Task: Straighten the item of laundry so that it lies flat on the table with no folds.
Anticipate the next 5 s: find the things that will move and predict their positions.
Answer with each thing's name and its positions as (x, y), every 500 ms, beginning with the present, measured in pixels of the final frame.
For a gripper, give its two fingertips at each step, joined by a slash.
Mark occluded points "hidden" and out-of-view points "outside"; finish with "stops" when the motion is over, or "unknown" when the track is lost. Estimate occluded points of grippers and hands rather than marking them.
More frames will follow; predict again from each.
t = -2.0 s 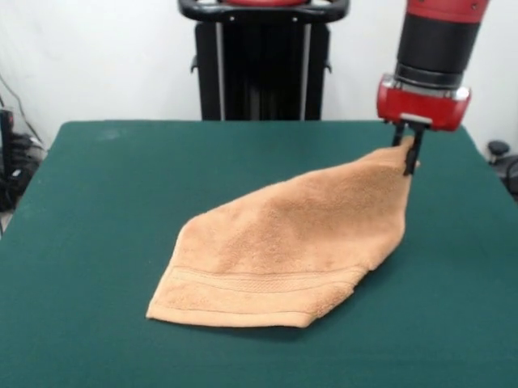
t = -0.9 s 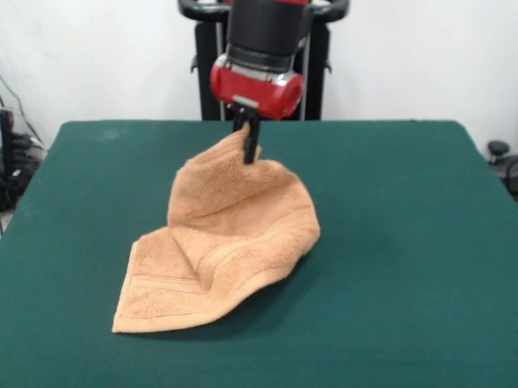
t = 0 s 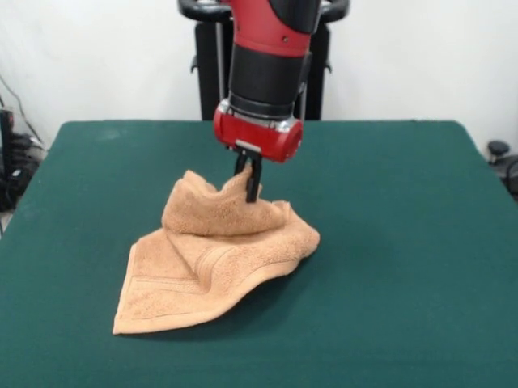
orange towel: (214, 254) (215, 262) (230, 259) (264, 247) (312, 230) (331, 197) (317, 165) (346, 152) (390, 149) (427, 139) (442, 101)
gripper: (246, 201)/(246, 201) (272, 236)/(272, 236) (329, 228)/(329, 228) (365, 182)/(365, 182) (391, 136)/(390, 136) (383, 76)/(382, 76) (349, 16)/(348, 16) (383, 10)/(382, 10) (444, 7)/(444, 7) outside outside

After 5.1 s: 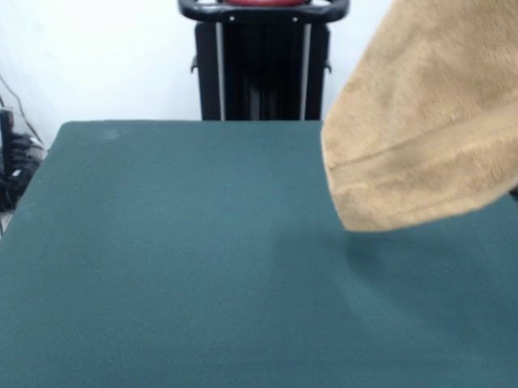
orange towel: (445, 94) (384, 44) (324, 16) (284, 5) (288, 3) (308, 4) (323, 10) (326, 24) (322, 47) (324, 82) (325, 105)

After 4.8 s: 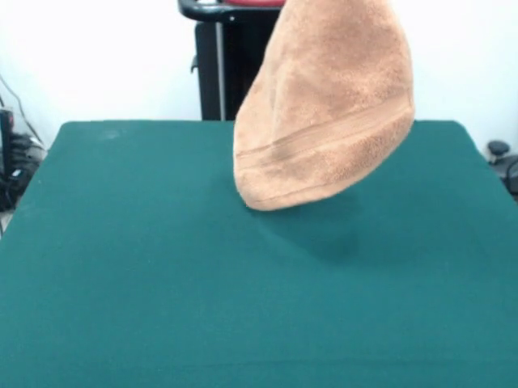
orange towel: (327, 100) (322, 112) (345, 101) (352, 83) (369, 61) (377, 50) (359, 54) (313, 88) (265, 134) (242, 167) (225, 191)
gripper: outside outside outside outside outside outside outside outside (296, 4)/(296, 4) (253, 54)/(253, 54) (217, 99)/(217, 98)

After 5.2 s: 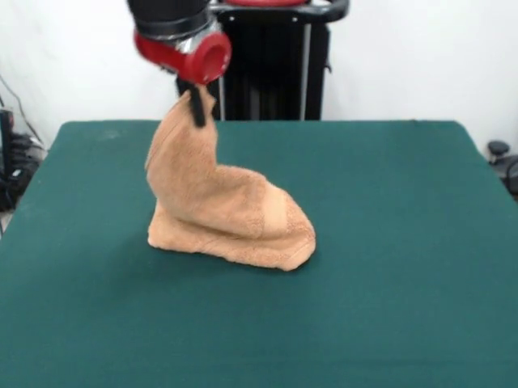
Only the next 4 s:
orange towel: (219, 202) (189, 219) (105, 249) (27, 293) (6, 314) (24, 288) (60, 239) (110, 217) (194, 212)
gripper: (193, 127)/(193, 127) (137, 159)/(137, 159) (70, 138)/(70, 138) outside outside outside (37, 95)/(37, 95) (104, 59)/(104, 59) (207, 53)/(207, 53)

